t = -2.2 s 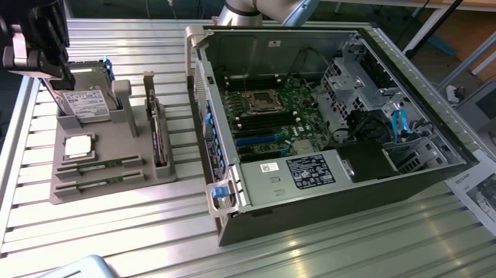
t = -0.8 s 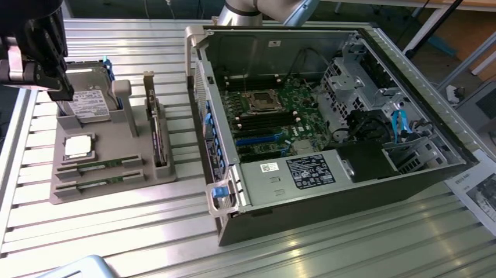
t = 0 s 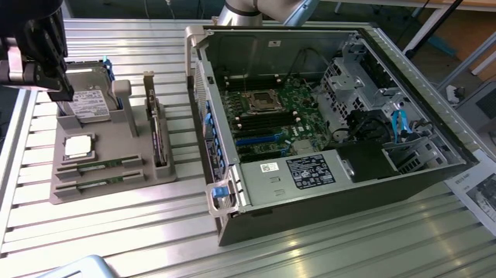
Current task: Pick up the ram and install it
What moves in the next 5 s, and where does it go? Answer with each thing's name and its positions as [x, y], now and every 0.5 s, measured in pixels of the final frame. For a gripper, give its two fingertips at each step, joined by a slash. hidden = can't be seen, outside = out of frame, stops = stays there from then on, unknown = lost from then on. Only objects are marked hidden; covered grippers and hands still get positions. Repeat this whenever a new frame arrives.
black robot gripper: [60, 100]/[64, 93] [60, 101]/[64, 94] [61, 103]/[64, 96] [61, 103]/[64, 97] [63, 109]/[66, 102] [65, 114]/[68, 107] [69, 121]/[71, 114] [71, 125]/[73, 118] [72, 128]/[75, 121] [73, 130]/[76, 123] [76, 135]/[77, 128]

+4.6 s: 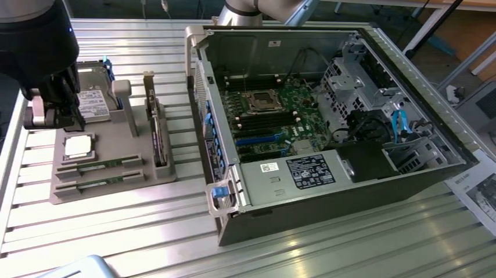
black robot gripper: [74, 130]/[76, 124] [76, 136]/[78, 129] [79, 141]/[80, 134] [81, 144]/[83, 137] stops

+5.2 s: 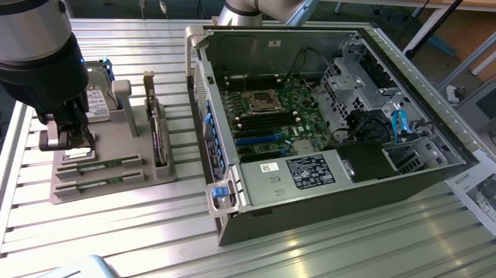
black robot gripper: [82, 148]/[84, 141] [84, 151]/[86, 144] [86, 154]/[89, 147] [88, 158]/[91, 151] [90, 161]/[93, 155] [91, 163]/[94, 156] [92, 165]/[94, 158] [93, 166]/[95, 159] stops

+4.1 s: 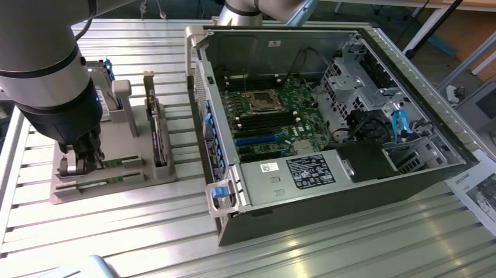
black robot gripper: [94, 168]/[96, 161] [94, 168]/[97, 161] [95, 168]/[97, 161] [95, 168]/[98, 161] [96, 168]/[98, 161] [97, 170]/[99, 163] [98, 172]/[100, 165] [99, 175]/[102, 168] [100, 178]/[102, 171] stops

